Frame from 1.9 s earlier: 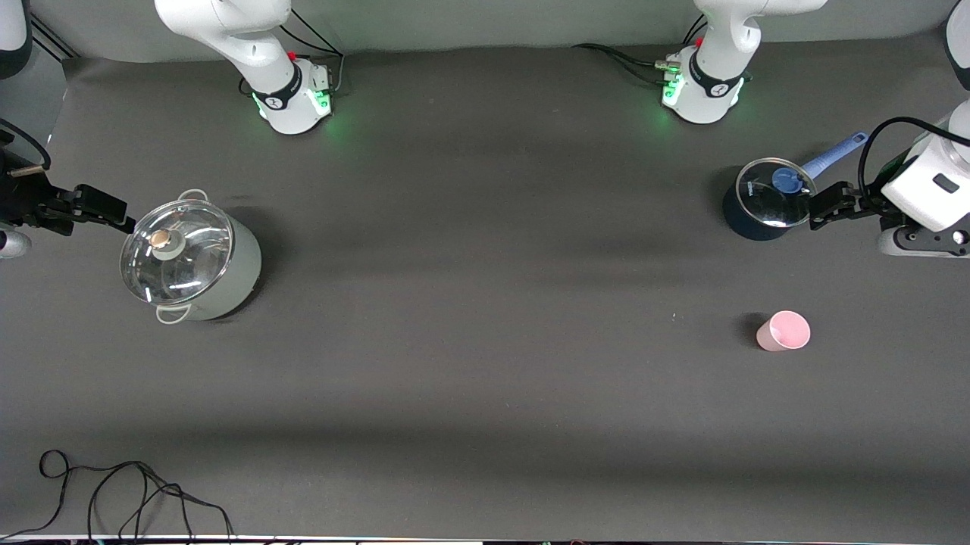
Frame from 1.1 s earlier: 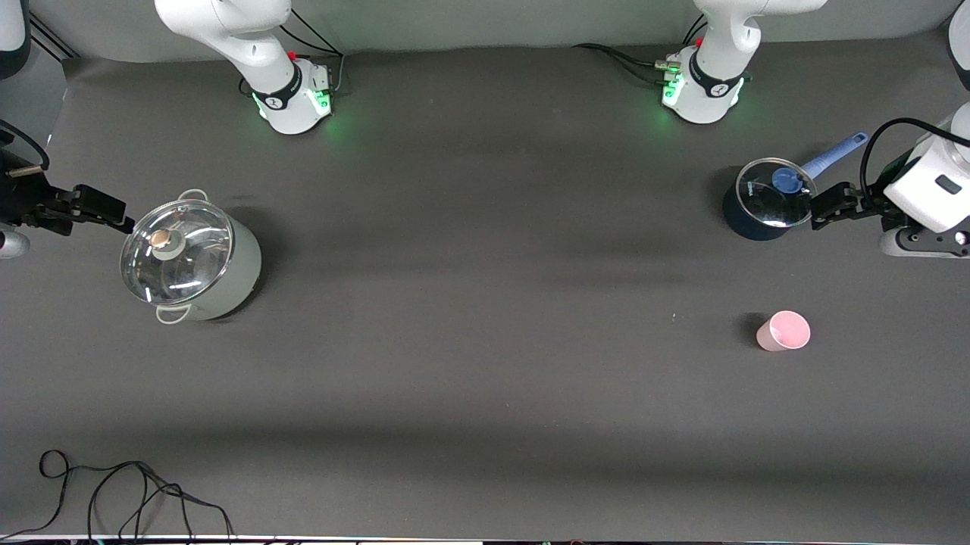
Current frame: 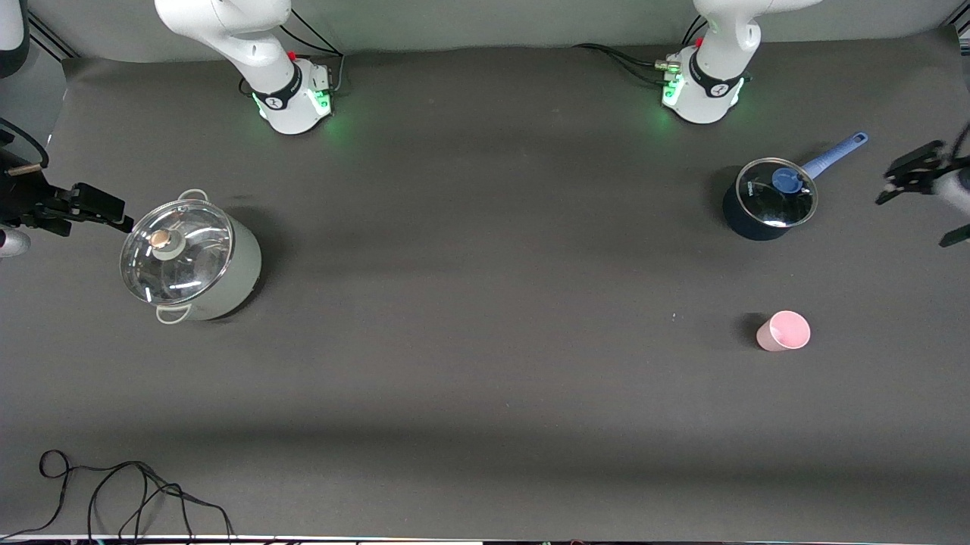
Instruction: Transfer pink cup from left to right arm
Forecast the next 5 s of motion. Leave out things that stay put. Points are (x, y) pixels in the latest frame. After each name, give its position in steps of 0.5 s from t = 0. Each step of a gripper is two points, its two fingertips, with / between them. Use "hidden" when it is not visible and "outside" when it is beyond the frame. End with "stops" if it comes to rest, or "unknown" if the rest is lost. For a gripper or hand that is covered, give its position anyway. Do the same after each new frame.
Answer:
pink cup: (784, 332) (784, 332) (784, 332) (784, 332) (784, 332) (784, 332) (784, 332) (783, 333) (783, 335) (782, 338) (757, 358)
robot's left gripper: (880, 202)/(939, 240) (939, 214)/outside (910, 246)/(925, 295) (853, 274)/(866, 315) (836, 295)/(853, 335) (808, 303)/(823, 343) (795, 314)/(812, 353) (777, 319)/(794, 359) (766, 322)/(782, 361) (758, 330)/(768, 358) (735, 346)/(744, 376)

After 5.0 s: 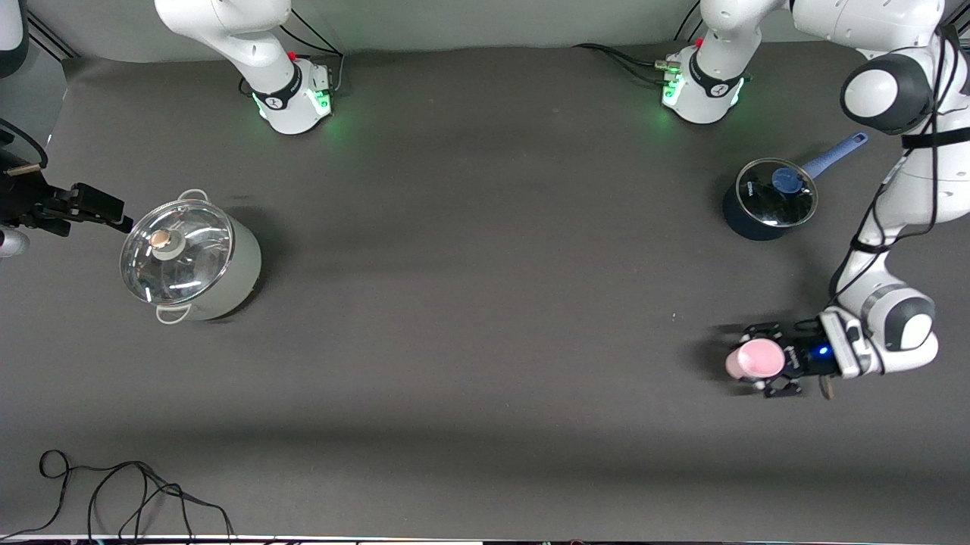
pink cup: (755, 360) (697, 418) (655, 445) (549, 431) (468, 379) (401, 323) (386, 314) (379, 310) stops
robot's left gripper: (729, 350)/(738, 381) (667, 407)/(679, 443) (624, 435)/(643, 474) (519, 427)/(543, 463) (441, 379)/(470, 413) (375, 323)/(401, 354) (355, 316)/(383, 343) stops
robot's right gripper: (71, 230)/(128, 227) (70, 230)/(128, 227) (70, 230)/(128, 227) (67, 231)/(126, 228) (70, 237)/(129, 233) (74, 256)/(133, 252) (112, 294)/(170, 296) (187, 294)/(246, 298) (269, 279)/(325, 289) (298, 290)/(351, 305) (311, 304)/(362, 321)

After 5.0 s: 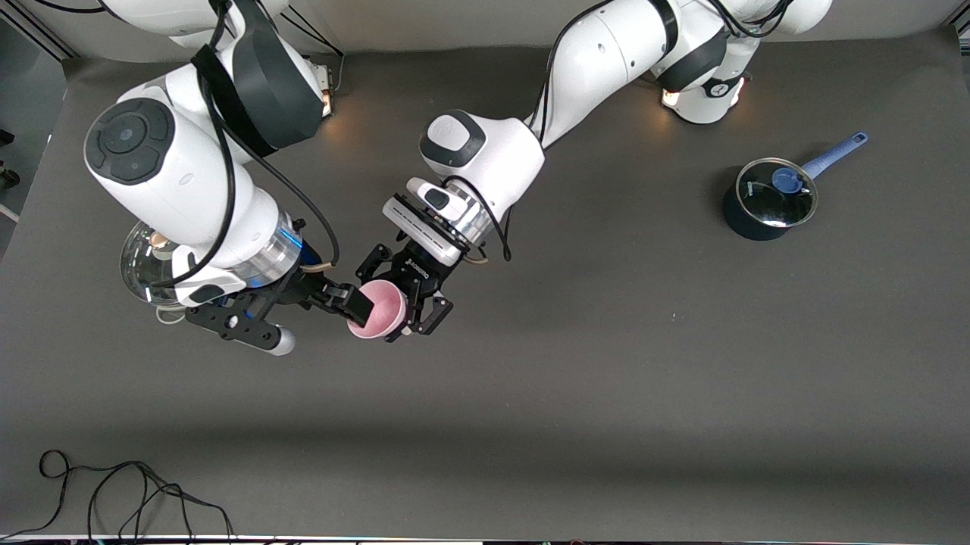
pink cup: (377, 309) (377, 307) (377, 307) (377, 307) (377, 308) (377, 309) (375, 315) (357, 333) (303, 361) (245, 380) (186, 398)
robot's left gripper: (354, 317)/(383, 344) (353, 315)/(382, 343) (353, 315)/(382, 343) (353, 315)/(382, 343) (354, 316)/(383, 343) (353, 316)/(383, 344) (354, 315)/(388, 346) (352, 307)/(394, 346) (374, 334)/(417, 375) (457, 388)/(495, 446) (651, 389)/(675, 458)
robot's right gripper: (313, 305)/(363, 321) (319, 310)/(368, 328) (324, 310)/(371, 328) (342, 312)/(370, 323) (352, 316)/(361, 320) (353, 315)/(358, 317) (353, 313)/(358, 315) (340, 324)/(342, 326) (258, 364)/(261, 365) (114, 391)/(116, 393) (118, 390)/(122, 391)

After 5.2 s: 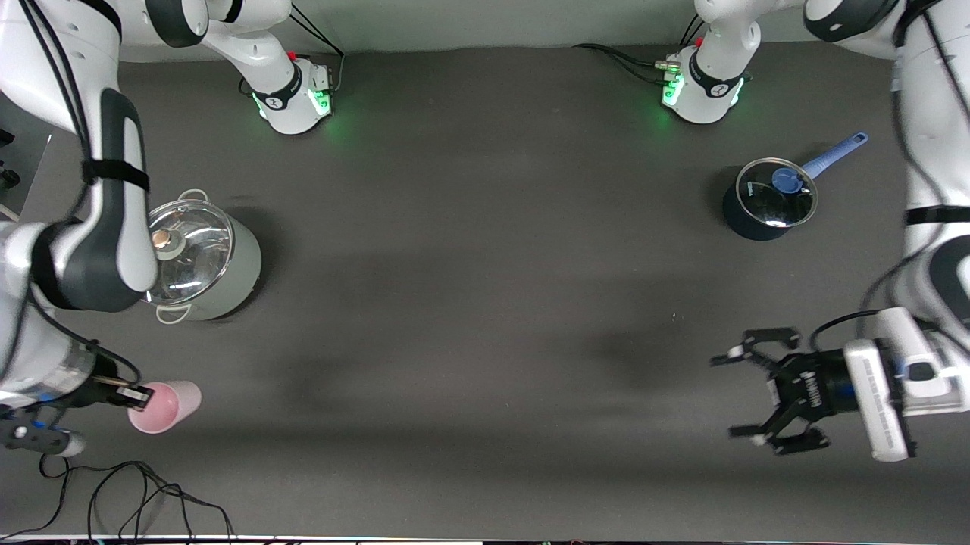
pink cup: (164, 406) (207, 409) (229, 397) (234, 397) stops
robot's left gripper: (708, 366)/(725, 432) (809, 299)/(830, 356) (884, 271)/(933, 316) (905, 241)/(968, 264) (860, 219)/(923, 236) (851, 216)/(914, 230) (827, 221)/(892, 227) (828, 224)/(889, 228) (833, 235)/(899, 238) (835, 241)/(902, 246) (829, 247)/(894, 250)
robot's right gripper: (137, 403)/(140, 404) (189, 406)/(191, 407) (207, 394)/(210, 394) (212, 397)/(215, 398) (218, 399)/(220, 400) (210, 399)/(227, 401) (195, 395)/(236, 401) (186, 380)/(229, 383) (135, 325)/(185, 324) (65, 258)/(122, 255) (74, 259)/(131, 258)

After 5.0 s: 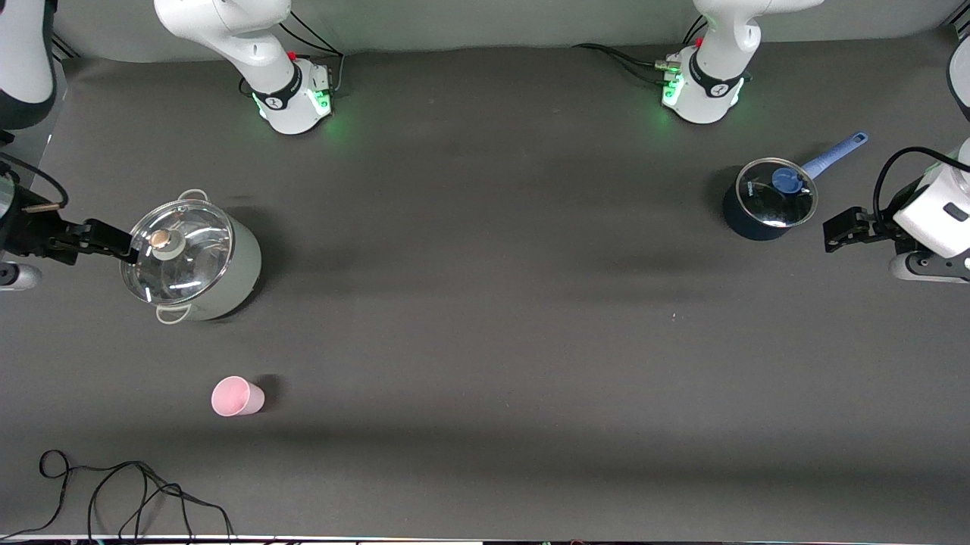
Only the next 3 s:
robot's right gripper: (77, 259)/(133, 258) (88, 256)/(144, 254) (81, 263)/(137, 261) (83, 268)/(139, 265) (86, 259)/(142, 255) (91, 241)/(145, 238) (91, 240)/(145, 238)

